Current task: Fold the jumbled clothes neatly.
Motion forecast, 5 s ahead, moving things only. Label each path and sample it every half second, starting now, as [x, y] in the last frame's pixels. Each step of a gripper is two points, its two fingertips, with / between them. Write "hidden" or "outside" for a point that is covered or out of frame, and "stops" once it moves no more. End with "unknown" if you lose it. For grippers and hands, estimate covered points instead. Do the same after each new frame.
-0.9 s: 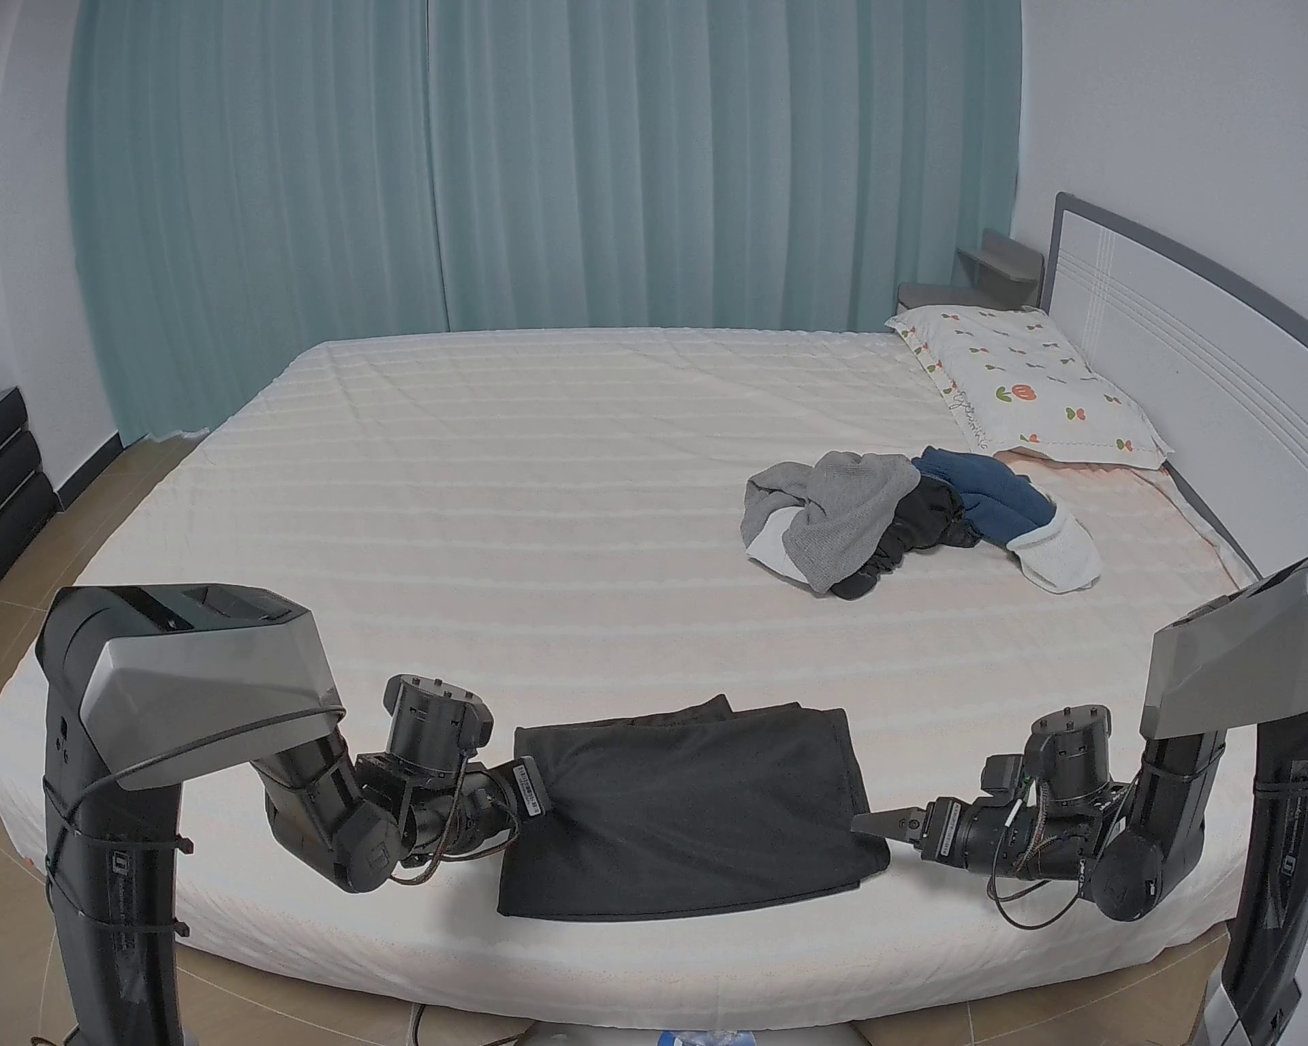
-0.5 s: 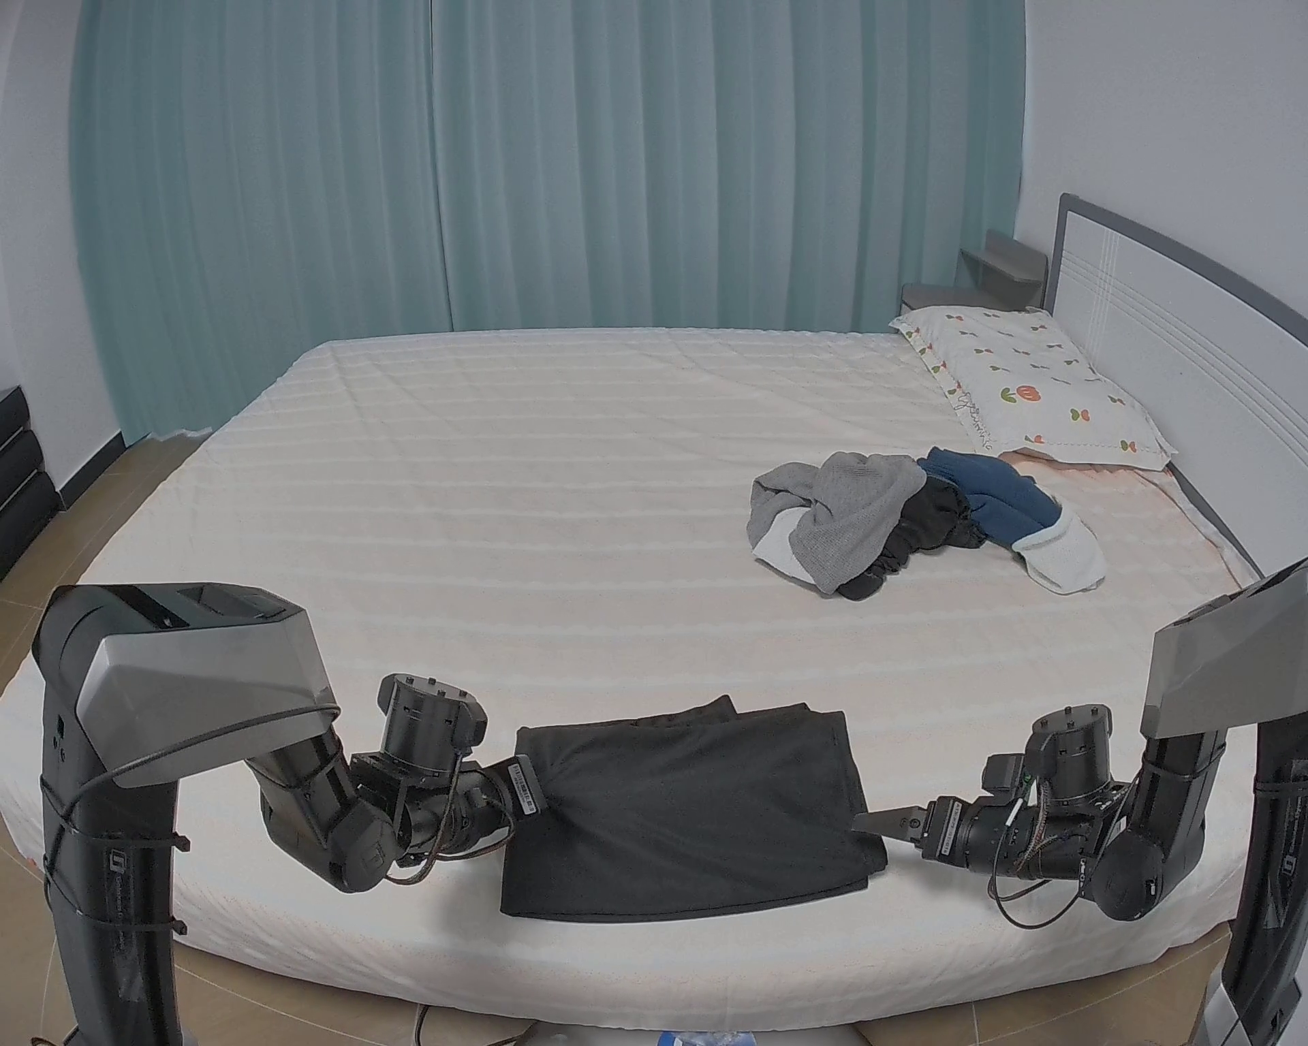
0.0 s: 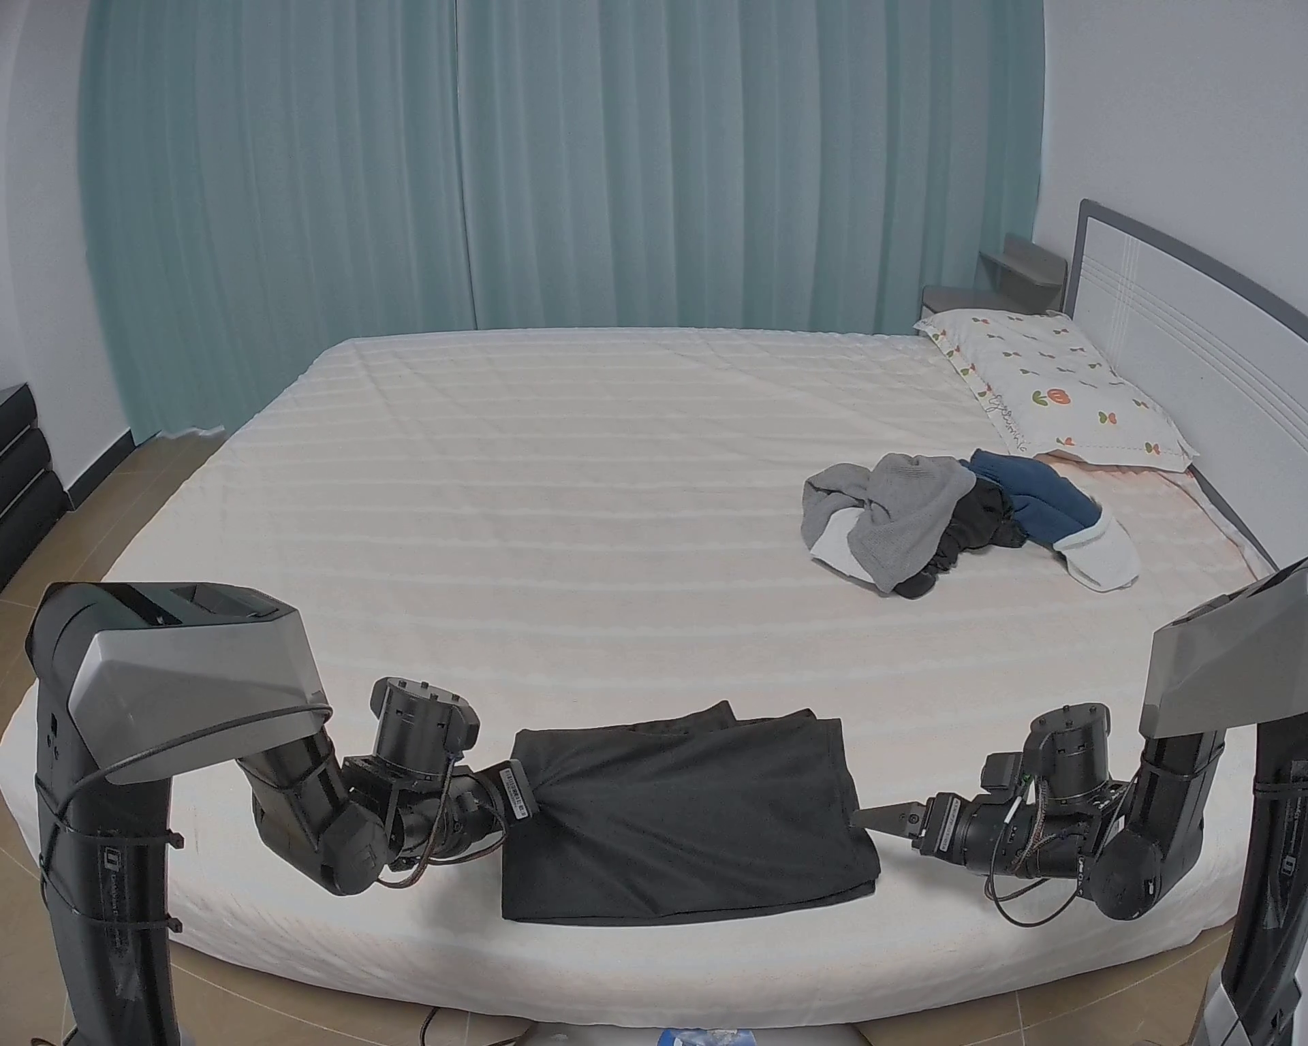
black folded shorts: [685, 817] [681, 821] [682, 824] [681, 829] [679, 836] [672, 834] stops
robot's left gripper: [516, 795]/[522, 793] [509, 796]/[515, 794] [506, 797]/[512, 795] [508, 808]/[515, 806] [487, 787]/[563, 746] [508, 753]/[512, 750] [491, 751]/[495, 748] [438, 755]/[505, 702] [403, 706]/[472, 645] [293, 661]/[371, 598] [164, 668]/[242, 614]
robot's right gripper: [857, 807]/[916, 832] [855, 797]/[912, 825] [851, 801]/[908, 828] [851, 801]/[907, 828] [849, 802]/[906, 829] [846, 804]/[904, 831] [850, 794]/[907, 821] [849, 756]/[906, 784] [946, 713]/[1011, 735] [1095, 671]/[1159, 676] [1173, 786]/[1239, 756]

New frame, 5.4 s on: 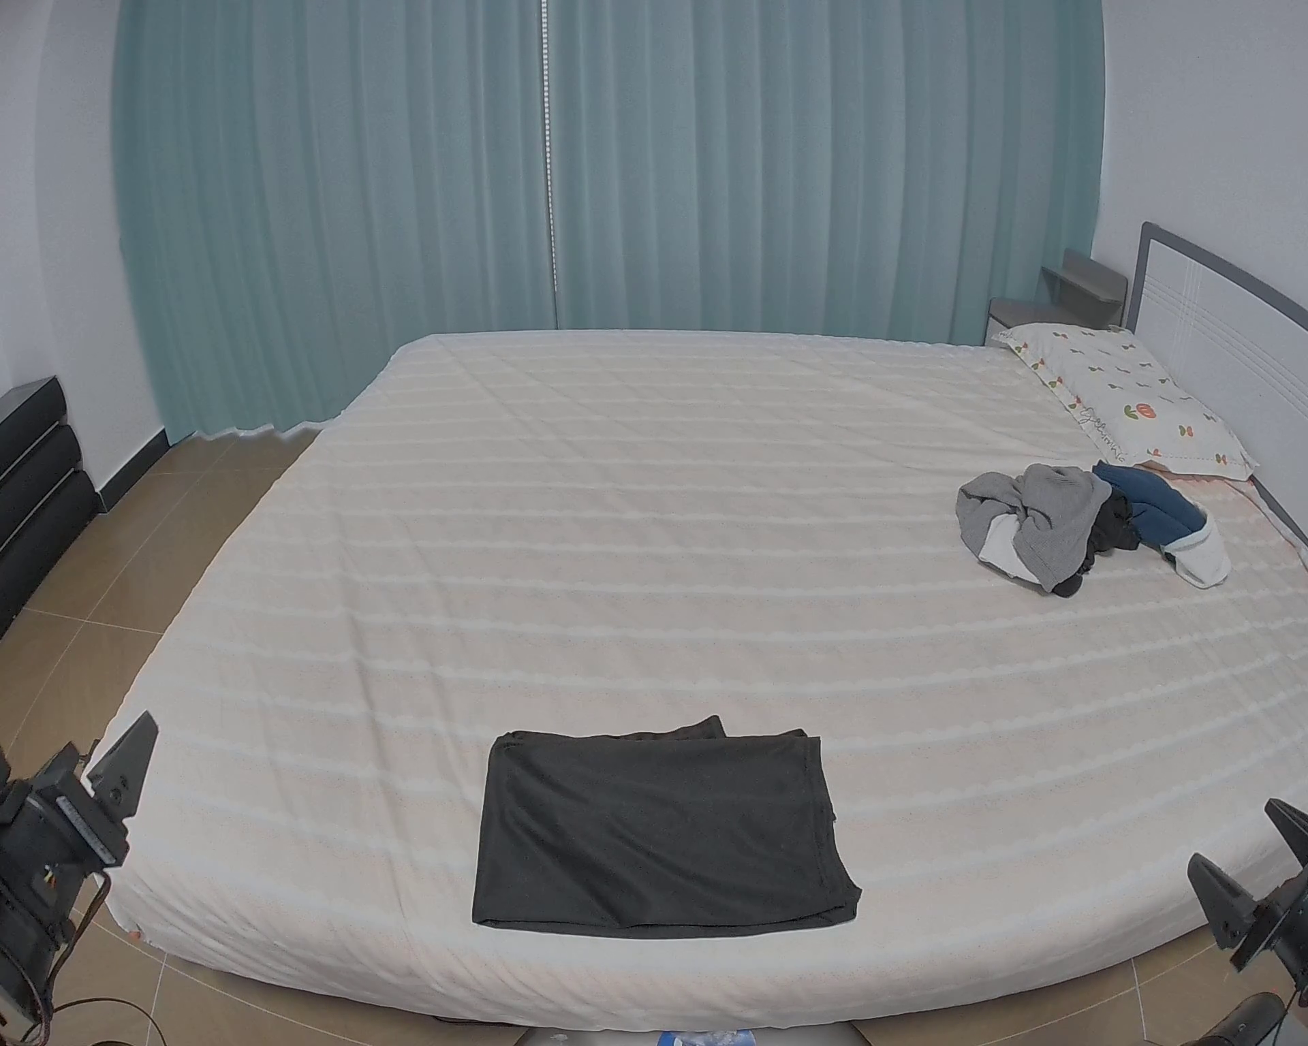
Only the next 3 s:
robot's left gripper: [74, 751]/[149, 724] outside/[51, 803] outside/[54, 860] [8, 859]/[79, 867] [64, 870]/[154, 920] stops
robot's right gripper: [1202, 846]/[1273, 797] [1267, 855]/outside [1264, 875]/outside [1248, 866]/outside [1218, 890]/[1291, 839] stops

